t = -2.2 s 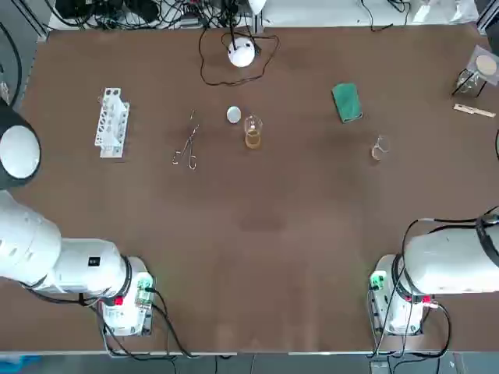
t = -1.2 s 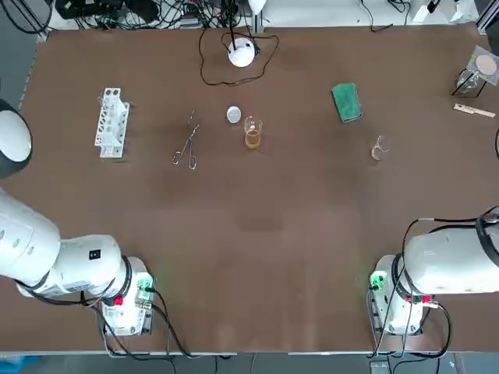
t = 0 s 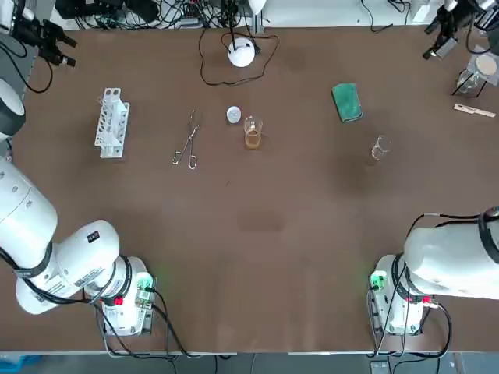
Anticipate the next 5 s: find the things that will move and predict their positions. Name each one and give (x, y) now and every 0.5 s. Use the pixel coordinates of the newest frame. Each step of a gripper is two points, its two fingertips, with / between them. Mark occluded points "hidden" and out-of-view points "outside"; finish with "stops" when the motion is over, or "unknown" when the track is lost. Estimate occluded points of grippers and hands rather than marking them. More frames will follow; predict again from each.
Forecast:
left gripper: (76, 43)/(75, 64) (82, 65)/(80, 87) (93, 81)/(90, 103) (103, 89)/(99, 110) (111, 93)/(107, 114) (117, 97)/(113, 115) (112, 99)/(109, 115) (112, 100)/(110, 111) (111, 101)/(110, 108) stops
right gripper: (426, 31)/(424, 57) (410, 57)/(412, 82) (401, 81)/(405, 105) (400, 103)/(405, 128) (401, 124)/(406, 149) (393, 141)/(399, 165) (388, 143)/(395, 168) (385, 139)/(391, 164) (382, 136)/(388, 161) (378, 136)/(383, 161) (375, 137)/(380, 162)

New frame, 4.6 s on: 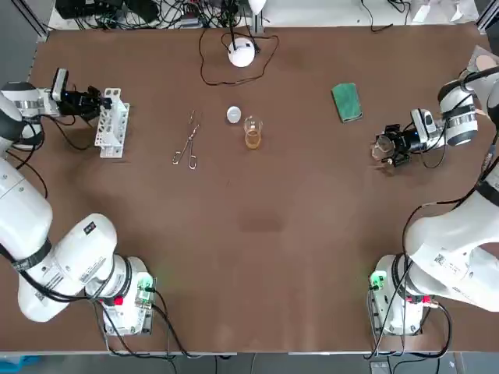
glass test tube: (106, 110) (107, 109) (107, 108) (107, 105) (106, 103) (105, 101) (105, 101) (105, 99) (104, 97) (104, 95) (104, 91)
small clear glass beaker: (380, 148) (380, 148) (380, 148) (380, 148) (380, 147) (380, 147) (377, 145) (372, 143) (365, 140) (348, 136) (335, 127)
left gripper: (111, 100)/(111, 107) (111, 100)/(111, 106) (111, 98)/(111, 105) (111, 95)/(110, 102) (110, 92)/(109, 99) (109, 91)/(108, 98) (109, 91)/(108, 98) (108, 89)/(107, 96) (108, 87)/(106, 93) (108, 84)/(106, 92) (107, 79)/(106, 86)
right gripper: (377, 136)/(382, 161) (374, 137)/(380, 162) (370, 139)/(377, 163) (370, 141)/(375, 161) (371, 143)/(374, 159) (371, 143)/(374, 157) (369, 141)/(372, 155) (364, 139)/(367, 153) (357, 137)/(360, 150) (340, 133)/(343, 146) (327, 124)/(330, 137)

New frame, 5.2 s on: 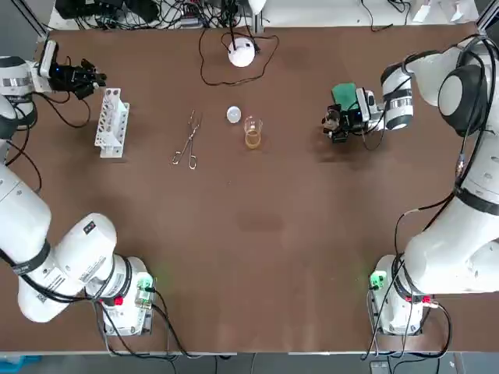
glass test tube: (104, 90) (108, 83) (126, 78) (150, 76) (174, 77) (195, 80) (207, 89) (213, 100) (218, 106) (222, 111) (224, 112)
small clear glass beaker: (331, 123) (318, 126) (313, 127) (309, 128) stops
left gripper: (106, 77)/(105, 84) (111, 69)/(110, 76) (128, 63)/(126, 70) (156, 61)/(154, 68) (182, 62)/(179, 69) (205, 69)/(203, 76) (219, 81)/(216, 87) (226, 93)/(223, 100) (232, 103)/(229, 108) (236, 110)/(234, 116) (237, 111)/(235, 117)
right gripper: (323, 120)/(324, 133) (310, 124)/(312, 137) (306, 125)/(307, 139) (302, 126)/(303, 139) (299, 126)/(300, 139) stops

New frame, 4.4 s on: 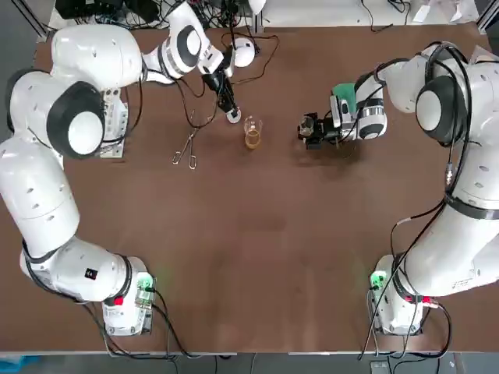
glass test tube: (222, 111) (224, 112) (225, 113) (226, 115) (229, 117) stops
left gripper: (236, 110)/(234, 115) (237, 111)/(235, 117) (237, 112)/(236, 119) (238, 114)/(237, 121) (240, 116)/(240, 123) stops

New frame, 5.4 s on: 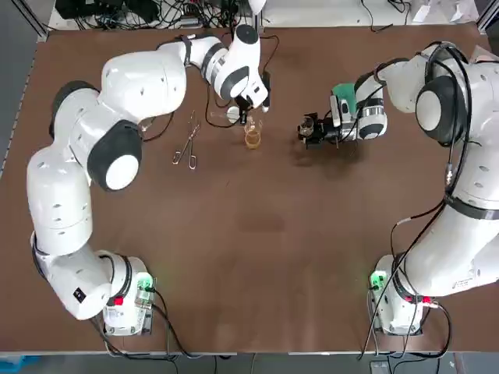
glass test tube: (232, 118) (233, 118) (233, 118) (232, 117) (231, 115) (231, 117) (231, 117) (227, 110) (225, 102) (223, 82) (210, 50)
small clear glass beaker: (306, 128) (306, 128) (306, 128) (306, 128) (306, 128) (306, 128) (306, 128) (306, 128) (305, 127) (299, 125) (286, 120)
left gripper: (244, 118)/(242, 125) (245, 118)/(243, 125) (244, 118)/(243, 125) (243, 118)/(242, 125) (242, 118)/(240, 124) (242, 119)/(240, 125) (242, 119)/(241, 126) (240, 112)/(239, 119) (237, 102)/(237, 109) (234, 79)/(236, 86) (222, 44)/(223, 51)
right gripper: (298, 126)/(299, 139) (298, 126)/(299, 139) (298, 126)/(299, 139) (298, 126)/(299, 139) (298, 126)/(299, 139) (298, 126)/(299, 139) (298, 126)/(299, 139) (298, 126)/(299, 139) (297, 126)/(298, 139) (292, 123)/(293, 136) (278, 117)/(278, 129)

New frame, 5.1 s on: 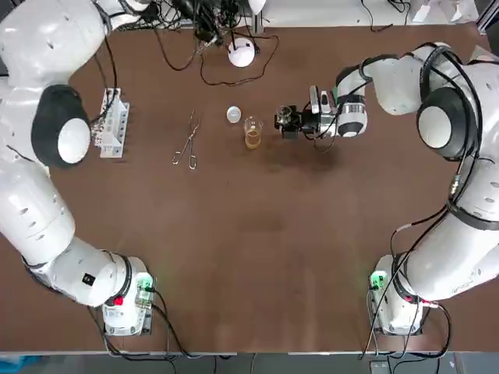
glass test tube: (207, 44) (177, 42) (147, 58) (115, 75) (102, 81) (96, 86) (99, 90) stops
small clear glass beaker: (283, 118) (270, 120) (260, 122) (252, 126) (249, 127) stops
left gripper: (219, 37)/(220, 44) (188, 35)/(185, 44) (158, 44)/(154, 54) (126, 59)/(122, 68) (110, 67)/(106, 76) (99, 74)/(96, 82) (99, 77)/(96, 84) stops
right gripper: (275, 115)/(275, 128) (262, 116)/(261, 128) (252, 118)/(250, 129) (244, 121)/(241, 132) (242, 122)/(238, 133) (240, 122)/(237, 132) (239, 122)/(236, 130) stops

